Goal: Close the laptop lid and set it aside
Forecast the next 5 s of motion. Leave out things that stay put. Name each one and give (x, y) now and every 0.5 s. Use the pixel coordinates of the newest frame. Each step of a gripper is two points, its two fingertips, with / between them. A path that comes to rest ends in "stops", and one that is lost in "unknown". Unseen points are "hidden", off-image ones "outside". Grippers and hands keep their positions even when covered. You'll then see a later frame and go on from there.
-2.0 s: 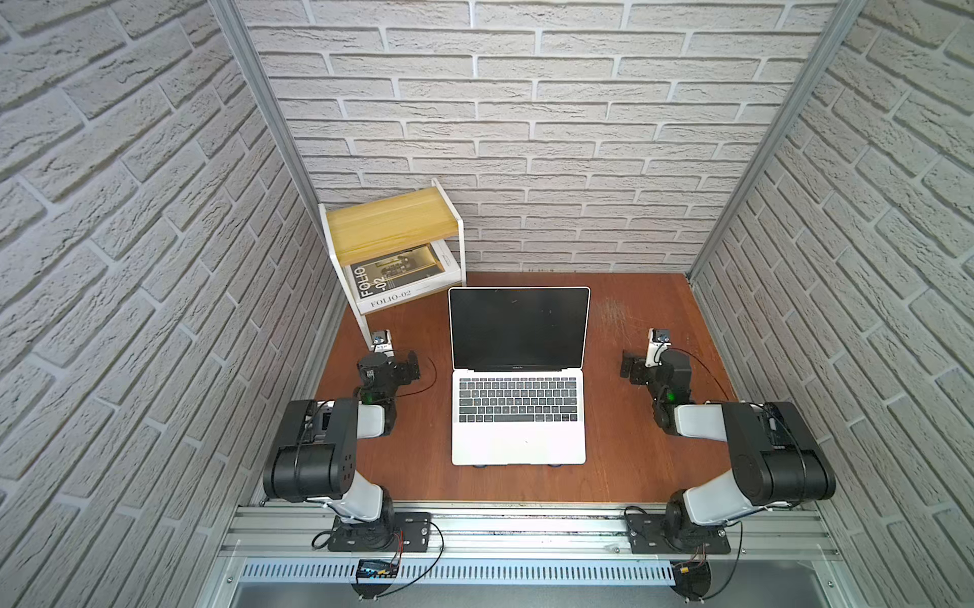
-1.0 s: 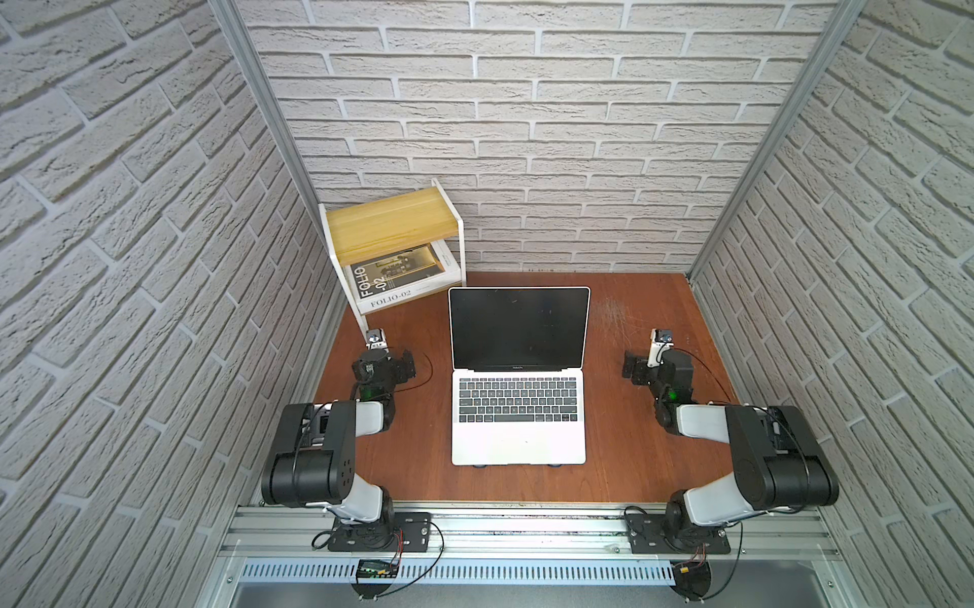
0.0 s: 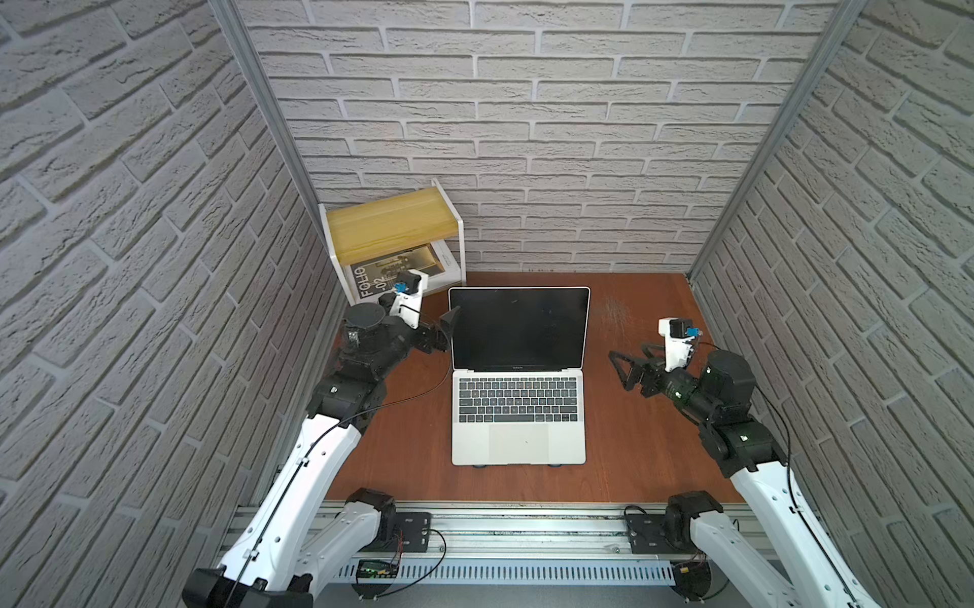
silver laptop: (519, 375) (519, 375) (519, 375) (519, 375) (519, 375) (519, 378) (519, 384) (519, 388) (517, 389) (519, 392) (520, 398)
robot's left gripper: (416, 292)/(457, 309) (487, 257)/(513, 288) (519, 256)/(536, 279) (524, 282)/(537, 302) (531, 293)/(539, 308) (536, 306)/(542, 322) (538, 315)/(543, 335) (537, 321)/(542, 343) (533, 322)/(538, 345) (535, 326)/(541, 350) (536, 336)/(542, 361)
robot's right gripper: (610, 354)/(639, 346) (580, 384)/(606, 372) (569, 395)/(597, 383) (573, 396)/(605, 389) (577, 397)/(611, 395) stops

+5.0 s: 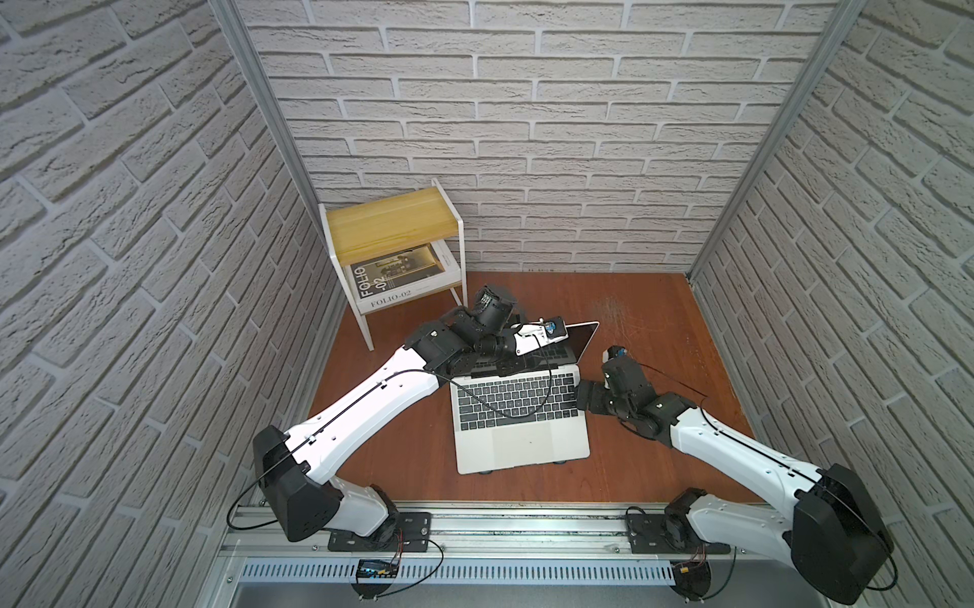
grey laptop stand: (519, 416) (520, 416) (521, 416) (521, 415) (522, 413) (522, 413) (524, 411) (527, 393) (528, 385) stops
robot's left gripper: (536, 336)/(542, 362) (538, 341)/(546, 368) (539, 345)/(547, 373) (546, 341)/(554, 369) (552, 331)/(559, 358) (554, 341)/(560, 369) (558, 353)/(565, 382) (564, 376)/(571, 406) (550, 387)/(558, 418) (550, 377)/(559, 410) (553, 369)/(563, 411)
robot's right gripper: (577, 390)/(611, 394) (588, 392)/(623, 398) (596, 391)/(632, 396) (602, 393)/(639, 399) (616, 393)/(653, 401) (610, 396)/(646, 403) (617, 381)/(655, 390) (626, 351)/(667, 356) (623, 350)/(664, 354) (626, 353)/(667, 356) (613, 361)/(651, 363)

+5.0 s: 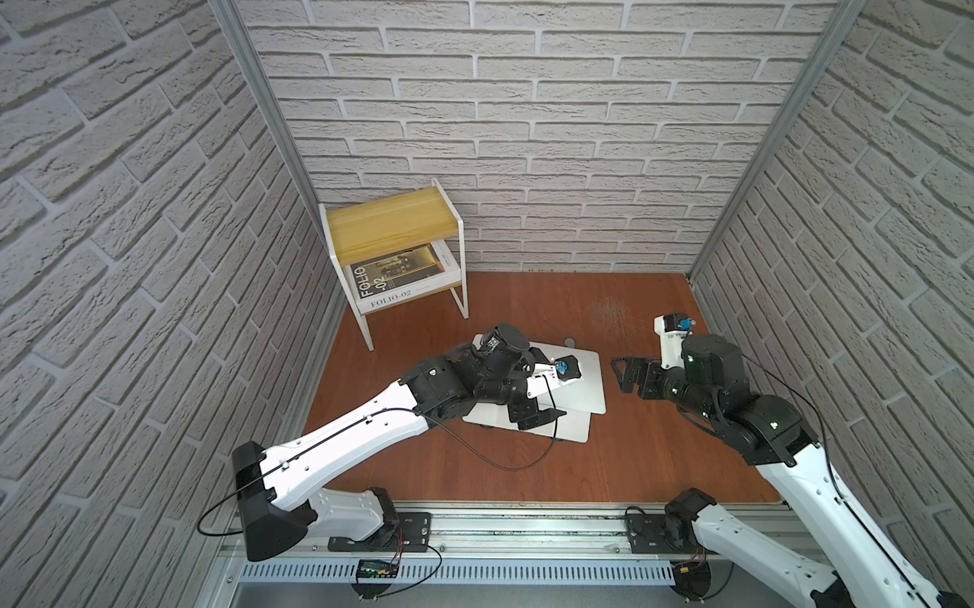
robot's left gripper: (553, 369)/(563, 411) (479, 314)/(508, 335) (448, 338)/(477, 342) (452, 352)/(479, 354) (456, 362)/(483, 363) (459, 366)/(484, 368) (462, 366)/(486, 366) (462, 369)/(485, 369) (462, 372)/(483, 371) (461, 376)/(482, 375) (460, 379)/(480, 378)
robot's right gripper: (613, 361)/(651, 363) (605, 369)/(643, 374) (602, 372)/(639, 381) (593, 377)/(629, 386) (589, 379)/(623, 388) (586, 377)/(619, 387) (583, 380)/(615, 389) (581, 384)/(612, 393) (581, 386)/(609, 395) (579, 388)/(605, 397) (575, 384)/(598, 390)

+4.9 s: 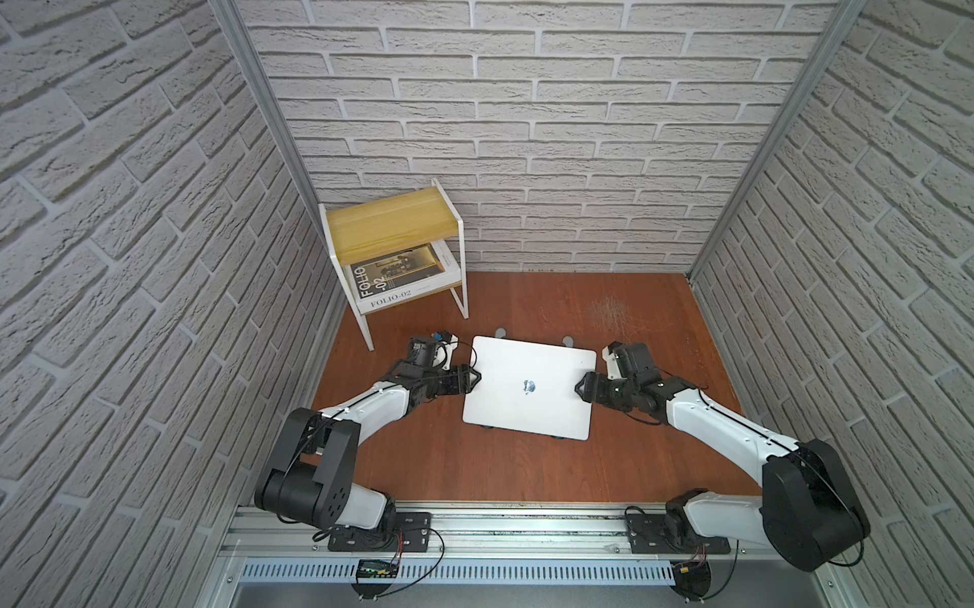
robot's left gripper: (460, 379)/(479, 378) (461, 380)/(481, 378) (455, 373)/(478, 371) (446, 374)/(466, 369) (456, 380)/(474, 373) (468, 383)/(485, 377) (475, 382)/(490, 378) (479, 378)/(489, 376) stops
robot's right gripper: (577, 388)/(601, 395) (575, 375)/(599, 380) (580, 370)/(607, 375) (599, 375)/(623, 386) (592, 377)/(609, 388) (585, 377)/(600, 386) (576, 379)/(587, 387) (576, 378)/(585, 385) (578, 375)/(586, 381) stops

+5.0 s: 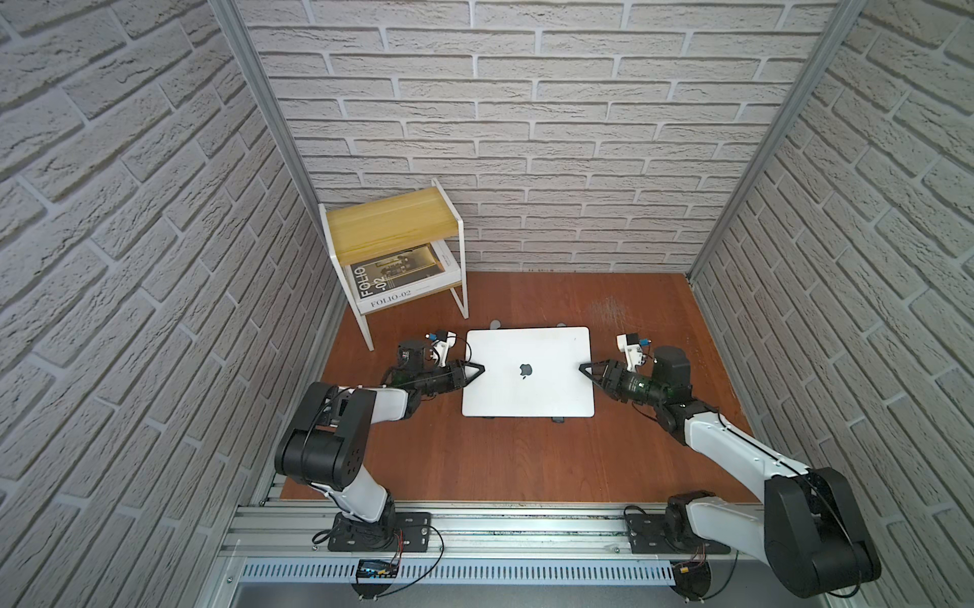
silver laptop: (528, 372) (526, 373) (525, 376) (525, 380) (525, 379) (524, 369) (528, 336) (537, 318) (542, 319) (539, 330) (535, 335)
robot's left gripper: (477, 374)/(484, 371) (477, 376)/(484, 372) (476, 375)/(482, 371) (474, 375)/(482, 371) (468, 376)/(478, 372) (449, 364)/(471, 362) (504, 363)/(532, 395) (520, 371)/(540, 410) (531, 368)/(546, 401) (521, 351)/(533, 380) (536, 352)/(541, 369)
robot's right gripper: (578, 368)/(584, 375) (578, 370)/(584, 377) (567, 374)/(572, 381) (567, 384)/(570, 388) (564, 382)/(566, 385) (564, 373)/(566, 375) (570, 341)/(572, 343) (592, 314)/(593, 318) (590, 326)/(590, 331) (588, 331)/(588, 336) (583, 336)/(583, 341)

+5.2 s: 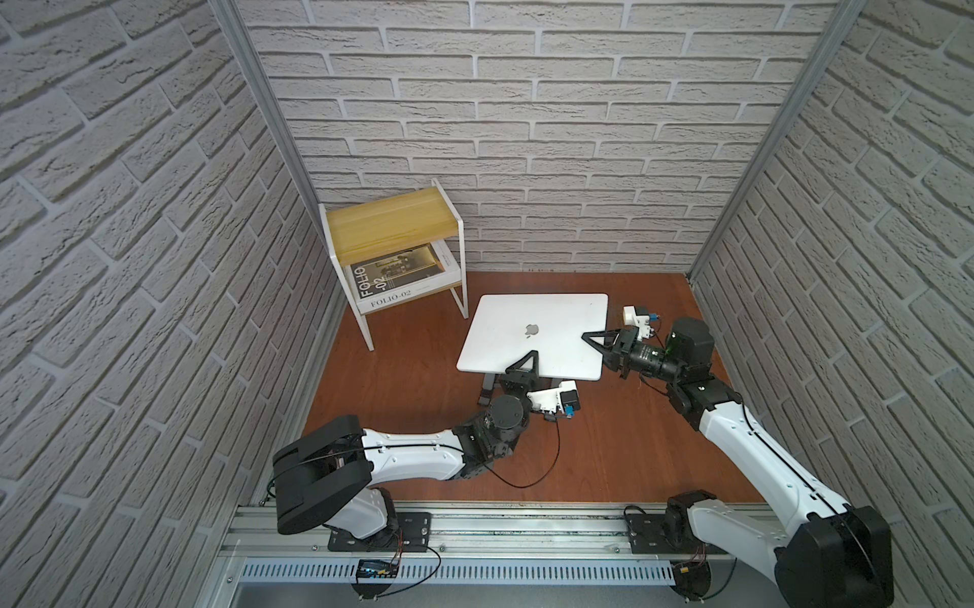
silver laptop: (534, 336) (531, 337) (530, 335) (522, 334) (524, 332) (530, 294) (497, 250) (416, 222) (381, 216) stops
robot's left gripper: (535, 352)/(539, 363) (533, 352)/(535, 357) (529, 349)/(531, 354) (521, 346)/(523, 351) (533, 348)/(533, 353) (543, 311)/(543, 316) (507, 263)/(506, 268) (422, 227)/(424, 232) (394, 216)/(398, 222) stops
robot's right gripper: (582, 336)/(582, 341) (579, 338)/(579, 343) (576, 336)/(577, 340) (578, 323)/(581, 336) (618, 322)/(631, 335) (645, 333)/(660, 350) (643, 336)/(657, 353) (640, 341)/(653, 358) stops

